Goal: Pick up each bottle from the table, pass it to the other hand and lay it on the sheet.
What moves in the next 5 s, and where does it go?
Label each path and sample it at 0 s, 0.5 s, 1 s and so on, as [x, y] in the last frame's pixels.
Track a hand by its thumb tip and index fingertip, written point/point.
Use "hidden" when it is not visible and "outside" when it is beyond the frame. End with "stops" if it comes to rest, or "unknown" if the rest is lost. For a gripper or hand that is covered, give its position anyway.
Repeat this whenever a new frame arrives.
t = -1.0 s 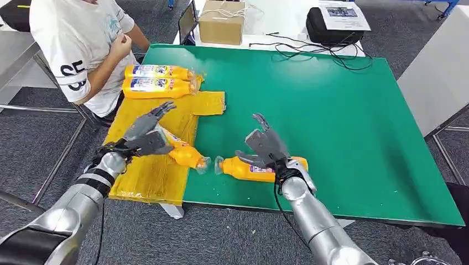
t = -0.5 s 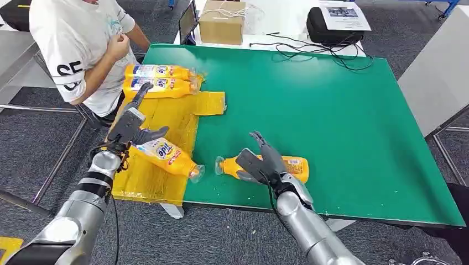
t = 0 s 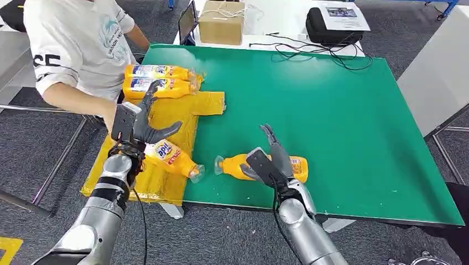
orange detergent bottle: [164, 154] [158, 117] [155, 104] stops
orange detergent bottle: [264, 168] [264, 167] [264, 165] [265, 160] [268, 156] [251, 141] [230, 127] [216, 127] [203, 127] [195, 128] [191, 127]
left robot hand: [181, 123]/[159, 81] [180, 125]/[158, 84] [179, 127]/[156, 87] [177, 127]/[155, 89] [177, 124]/[153, 87] [189, 129]/[172, 92] [203, 135]/[192, 98] [205, 136]/[199, 98] [207, 136]/[205, 99] [205, 135]/[211, 106] [202, 132]/[204, 112]
right robot hand: [241, 166]/[262, 126] [245, 170]/[263, 132] [252, 174]/[266, 139] [262, 172]/[269, 141] [268, 168]/[272, 142] [251, 157]/[257, 130] [230, 148]/[239, 117] [220, 151]/[226, 118] [210, 153]/[213, 118] [203, 153]/[205, 117] [201, 152]/[202, 116]
human hand on the left: [130, 122]/[128, 135] [133, 94]/[133, 102] [125, 82]/[128, 88] [117, 42]/[120, 46] [120, 37]/[124, 40] [122, 36]/[126, 40] [123, 37]/[127, 41] [124, 39]/[128, 42] [125, 40]/[130, 44] [128, 41]/[132, 45] [130, 42]/[133, 45]

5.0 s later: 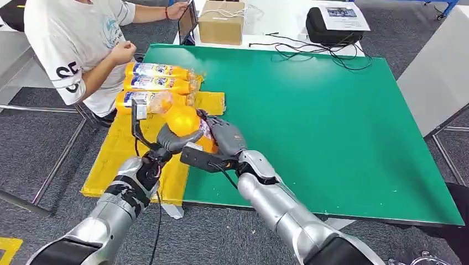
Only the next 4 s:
orange detergent bottle: [191, 127] [169, 119] [137, 114] [125, 116] [133, 134] [142, 145] [148, 143] [152, 144] [152, 144]
left robot hand: [202, 132]/[204, 112] [174, 113]/[170, 97] [152, 114]/[126, 100] [147, 125]/[123, 99] [152, 149]/[153, 123] [152, 161]/[166, 138] [158, 158]/[175, 134] [156, 148]/[163, 119] [139, 133]/[123, 92]
right robot hand: [201, 152]/[202, 116] [203, 152]/[218, 119] [229, 148]/[249, 110] [240, 146]/[262, 107] [240, 146]/[261, 105] [237, 145]/[255, 104] [236, 151]/[254, 109] [239, 154]/[256, 113] [243, 160]/[259, 119]
human hand on the left: [130, 42]/[133, 45] [131, 42]/[135, 46] [130, 43]/[134, 47] [130, 44]/[133, 47] [131, 43]/[134, 47] [133, 40]/[136, 43] [135, 27]/[139, 30] [132, 33]/[136, 36] [133, 34]/[137, 37]
second person's hand: outside outside [465, 163]/[457, 175] [456, 168]/[450, 180] [453, 168]/[448, 179] [454, 163]/[448, 176] [461, 155]/[453, 172] outside outside

